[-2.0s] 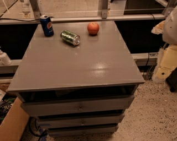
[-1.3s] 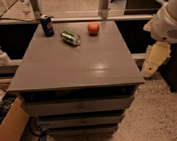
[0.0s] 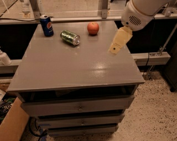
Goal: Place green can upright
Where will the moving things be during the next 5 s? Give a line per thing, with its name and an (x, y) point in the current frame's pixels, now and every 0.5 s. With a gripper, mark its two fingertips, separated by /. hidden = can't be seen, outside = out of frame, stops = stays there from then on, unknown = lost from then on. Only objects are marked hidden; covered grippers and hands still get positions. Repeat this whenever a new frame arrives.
green can: (70, 38) (70, 38) (70, 38) (70, 38) (70, 38) (70, 38) (70, 38) (70, 38) (71, 39) (72, 38) (74, 35)
robot gripper: (111, 54)/(124, 17) (95, 42)/(109, 10) (79, 33)/(94, 6) (70, 35)/(86, 11) (60, 36)/(78, 15) (54, 39)/(72, 20) (53, 43)/(70, 28) (54, 46)/(70, 31) (58, 45)/(69, 33) (62, 41)/(69, 33) (63, 36)/(72, 28)

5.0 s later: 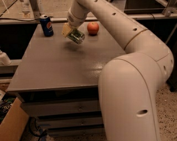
green can: (74, 35) (78, 30) (82, 25) (84, 21) (85, 21) (85, 21) (87, 23) (88, 28) (89, 34) (90, 38) (91, 38)
robot gripper: (63, 36)/(72, 28) (68, 28)/(75, 21) (72, 21)/(79, 15) (75, 16)/(81, 11) (76, 17)/(83, 11) (77, 17)/(84, 12) (78, 20)/(86, 14) (80, 26)/(87, 19) (82, 32)/(88, 24) (83, 35)/(91, 28) (84, 36)/(92, 29)

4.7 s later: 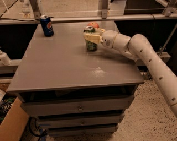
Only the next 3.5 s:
robot gripper: (83, 36)/(91, 29) (84, 36)/(92, 29) (85, 36)/(93, 30) (86, 38)/(97, 30) (86, 42)/(105, 29) (88, 41)/(107, 27) (99, 36)/(119, 19) (108, 33)/(128, 13)

